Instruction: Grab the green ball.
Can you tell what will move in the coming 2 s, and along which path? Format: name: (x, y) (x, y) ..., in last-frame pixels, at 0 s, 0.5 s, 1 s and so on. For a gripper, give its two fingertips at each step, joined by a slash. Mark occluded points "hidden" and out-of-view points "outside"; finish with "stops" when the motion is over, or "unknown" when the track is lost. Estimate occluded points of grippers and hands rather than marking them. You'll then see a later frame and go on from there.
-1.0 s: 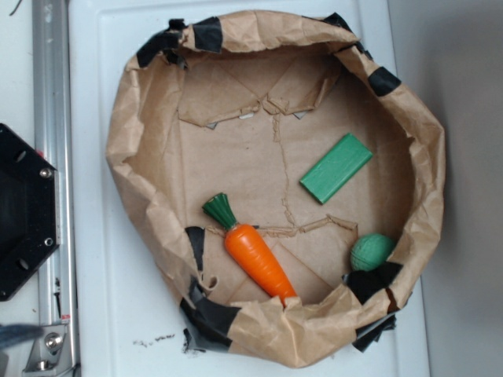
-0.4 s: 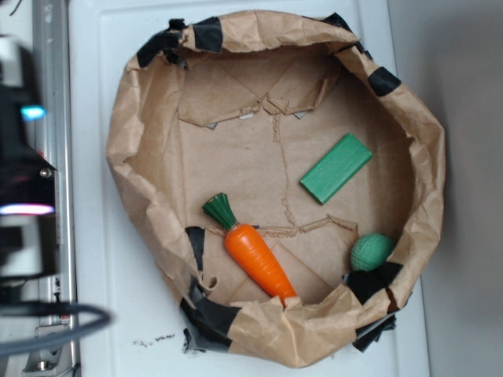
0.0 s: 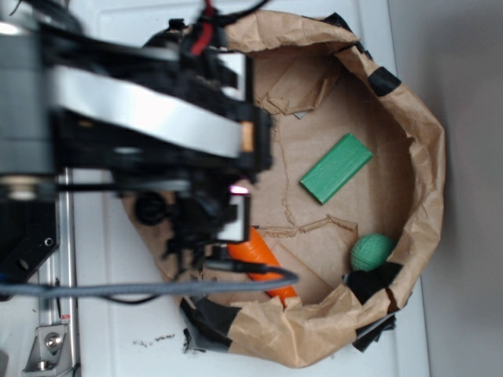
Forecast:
black robot gripper: (236, 79)/(236, 218) (308, 148)/(292, 259) (381, 218)/(348, 300) (376, 235)/(356, 294) (362, 234)/(351, 285)

